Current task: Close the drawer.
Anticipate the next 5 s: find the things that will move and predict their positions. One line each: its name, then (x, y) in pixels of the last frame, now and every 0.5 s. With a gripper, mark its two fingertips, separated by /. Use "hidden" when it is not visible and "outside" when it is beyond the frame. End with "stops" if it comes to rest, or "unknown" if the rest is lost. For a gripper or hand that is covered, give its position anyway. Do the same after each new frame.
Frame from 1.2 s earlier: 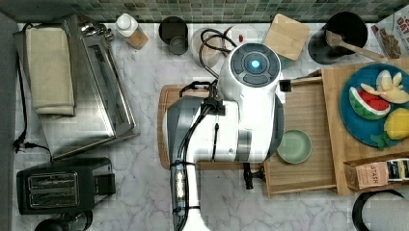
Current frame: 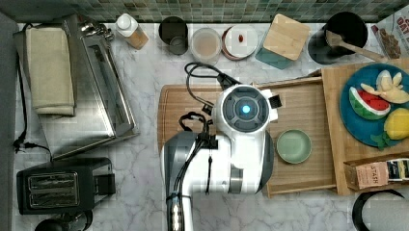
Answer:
wooden drawer with black handle: (293, 136) (293, 136) (293, 136) (293, 136) (293, 136) (296, 136) (302, 135) (312, 133) (327, 131) (343, 129) (357, 127)
small green bowl: (294, 146) (294, 146) (294, 146) (294, 146) (294, 146) (297, 146) (303, 145) (313, 144) hidden hidden hidden
robot gripper: (234, 115)/(235, 120) (211, 122)/(214, 126) (200, 128)/(204, 132) (208, 132)/(212, 136) (216, 137)/(220, 140) (234, 135)/(238, 139) (249, 136)/(253, 140) (260, 141)/(264, 144) (275, 136)/(279, 140) (291, 130)/(295, 133) (306, 127)/(310, 130)

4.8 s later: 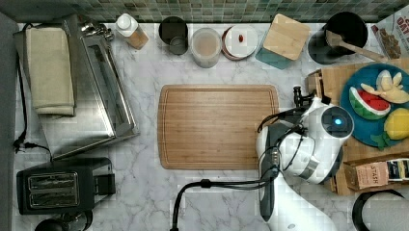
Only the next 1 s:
robot gripper: (300, 126)/(304, 129) (307, 128)/(311, 131) (308, 130)/(312, 133)

